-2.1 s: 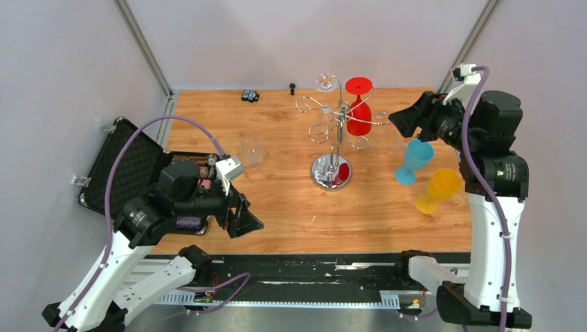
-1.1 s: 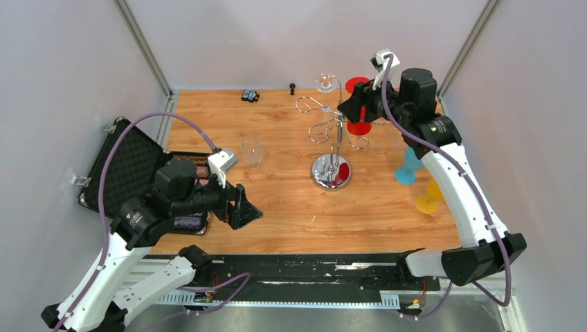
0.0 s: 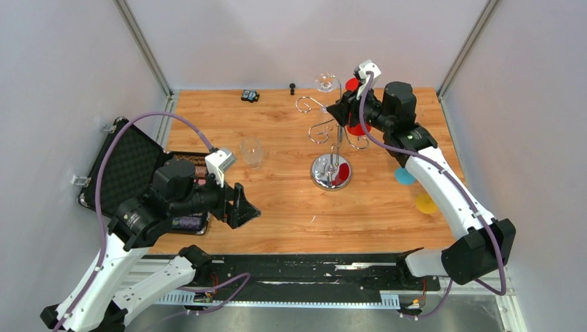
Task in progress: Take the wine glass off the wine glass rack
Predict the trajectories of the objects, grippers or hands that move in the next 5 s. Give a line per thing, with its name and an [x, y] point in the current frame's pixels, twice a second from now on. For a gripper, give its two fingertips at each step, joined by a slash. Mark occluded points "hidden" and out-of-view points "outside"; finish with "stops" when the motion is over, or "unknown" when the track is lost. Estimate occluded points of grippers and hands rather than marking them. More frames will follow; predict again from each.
chrome wine glass rack: [337, 138] [337, 138] [337, 138] [337, 138] [336, 138] [331, 140] [325, 144] [320, 149] [317, 154] stops
clear wine glass: [326, 100] [326, 100] [326, 100] [326, 100] [327, 101] [317, 110] [301, 123] [289, 132] [284, 140] stops
red wine glass: [359, 107] [359, 107] [359, 107] [359, 107] [360, 110] [351, 112] [335, 114] [319, 115] [306, 120] stops
robot's left gripper: [242, 197]/[260, 211] [242, 196]/[260, 210] [242, 195]/[260, 209] [242, 195]/[260, 209] [241, 195]/[260, 210] [238, 195]/[257, 210] [233, 192]/[252, 208] [230, 192]/[249, 208] [228, 190]/[248, 207] [229, 189]/[249, 206] [231, 187]/[251, 203]
robot's right gripper: [328, 107]/[336, 102] [329, 103]/[336, 99] [331, 101]/[336, 97] [332, 98]/[336, 96] [333, 99]/[334, 98] [326, 108]/[327, 107] [316, 121]/[316, 119] [310, 123]/[310, 122] [309, 130]/[309, 129] [309, 131]/[308, 127] [312, 132]/[306, 119]

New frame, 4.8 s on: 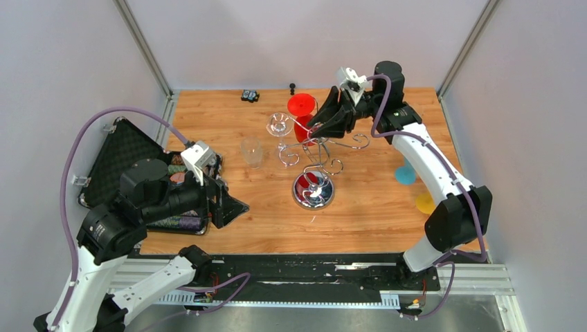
robot's left gripper: [230, 189]/[249, 205] [232, 180]/[253, 195] [244, 156]/[267, 165] [255, 136]/[277, 140] [262, 125]/[280, 127] [265, 122]/[282, 124] [268, 122]/[283, 123] [273, 120]/[284, 121] [278, 120]/[286, 121] [280, 126]/[285, 126] [281, 127]/[283, 127]
robot's right gripper: [311, 134]/[307, 124] [312, 125]/[308, 105] [323, 118]/[328, 95] [333, 136]/[339, 115] [344, 154]/[351, 129] [344, 158]/[351, 134] [344, 159]/[350, 135] [343, 161]/[349, 139] [344, 165]/[350, 143] stops

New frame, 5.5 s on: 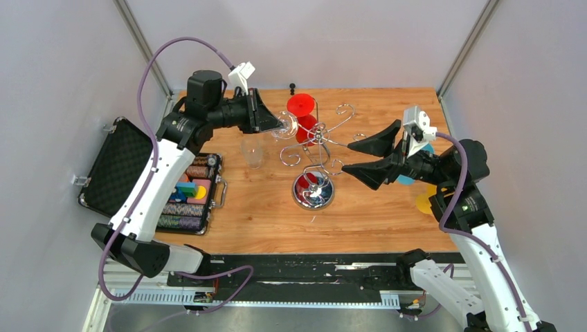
clear wine glass: [276, 136] [272, 133] [270, 130] [276, 130] [282, 134] [281, 141] [270, 146] [257, 154] [253, 162] [255, 168] [253, 155]
robot's left gripper: [281, 125]/[282, 125] [275, 121]/[276, 121] [274, 115]/[275, 114] [280, 115]/[281, 114] [287, 121]/[288, 121] [284, 129]/[285, 129] [272, 137]/[273, 137] [254, 151]/[255, 152] [251, 168]/[253, 169] [256, 181]/[257, 182] [268, 180]/[270, 182]
robot's right gripper: [343, 165]/[348, 145] [341, 163]/[347, 144] [341, 163]/[346, 143] [340, 164]/[346, 144] [340, 165]/[346, 144] [341, 166]/[347, 145] [343, 161]/[349, 140] [340, 163]/[344, 138] [301, 155]/[307, 134] [276, 151]/[289, 139] [263, 161]/[276, 153]

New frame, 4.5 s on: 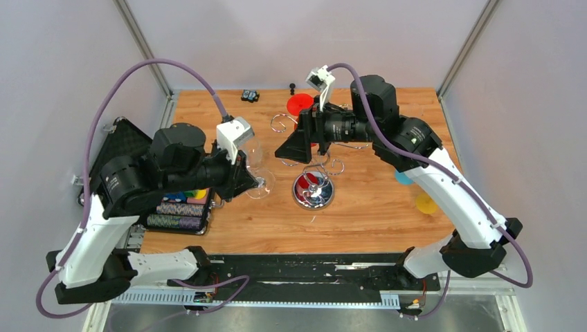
clear wine glass: [255, 168] [253, 155] [252, 148] [253, 147] [252, 149] [249, 152] [245, 156] [255, 162] [274, 169] [294, 176] [301, 183]
robot's left gripper: [256, 181]/[257, 182] [268, 180]/[270, 182] [269, 178]/[271, 180] [268, 177]/[270, 179] [272, 181]/[273, 183] [272, 186]/[276, 192] [275, 183]/[284, 197] [267, 168]/[282, 190] [247, 150]/[267, 167] [236, 148]/[256, 158] [234, 154]/[251, 160]
robot's right gripper: [277, 151]/[289, 139] [263, 161]/[277, 153] [256, 168]/[269, 162] [253, 167]/[260, 165] [254, 167]/[256, 167] [256, 172]/[257, 172] [262, 173]/[263, 173] [274, 179]/[275, 179] [299, 186]/[300, 184] [319, 194]/[319, 192] [323, 205]/[323, 202]

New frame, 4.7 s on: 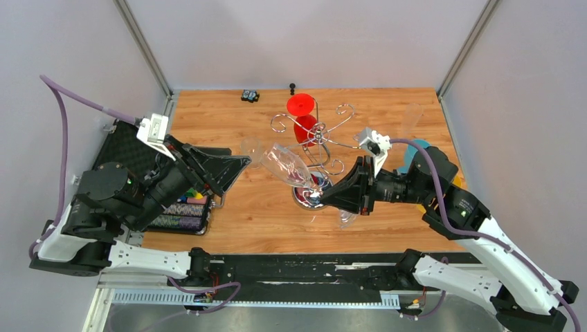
clear wine glass: [303, 179] [300, 187] [298, 191] [295, 194] [289, 198] [283, 201] [280, 207] [273, 199] [264, 186] [255, 173] [249, 171]
robot's left gripper: [233, 150]/[252, 157] [235, 157]/[252, 164] [246, 167]/[262, 176] [253, 173]/[264, 182] [256, 181]/[264, 189] [254, 189]/[255, 191] [253, 193]/[253, 193] [258, 193]/[258, 193] [247, 180]/[247, 180] [242, 165]/[242, 165] [234, 161]/[234, 161]
robot's right gripper: [320, 199]/[320, 197] [322, 205]/[322, 203] [317, 205]/[317, 202] [317, 205]/[316, 202] [311, 207]/[310, 203] [306, 209]/[306, 206] [303, 211]/[302, 200] [307, 210]/[306, 189] [308, 205]/[310, 184] [312, 208]/[315, 187] [314, 212]/[318, 191]

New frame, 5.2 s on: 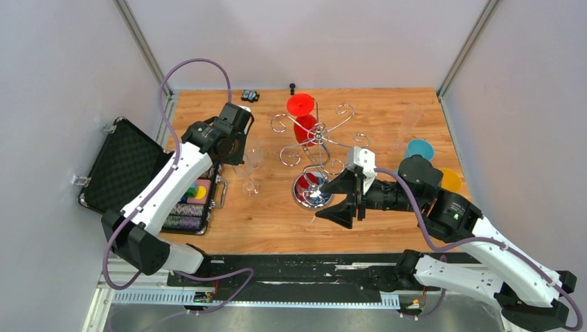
robot's left gripper: [232, 160]/[232, 160] [233, 157]/[233, 157] [229, 151]/[237, 153] [219, 140]/[235, 143] [219, 120]/[243, 123] [251, 102]/[271, 103] [275, 99]/[290, 96] [285, 103]/[295, 98] [291, 102]/[297, 98] stops
robot's right gripper: [315, 213]/[319, 191] [316, 212]/[320, 190] [316, 212]/[320, 188] [307, 179]/[318, 155] [302, 146]/[323, 128] [310, 151]/[332, 134] [318, 156]/[339, 138] stops

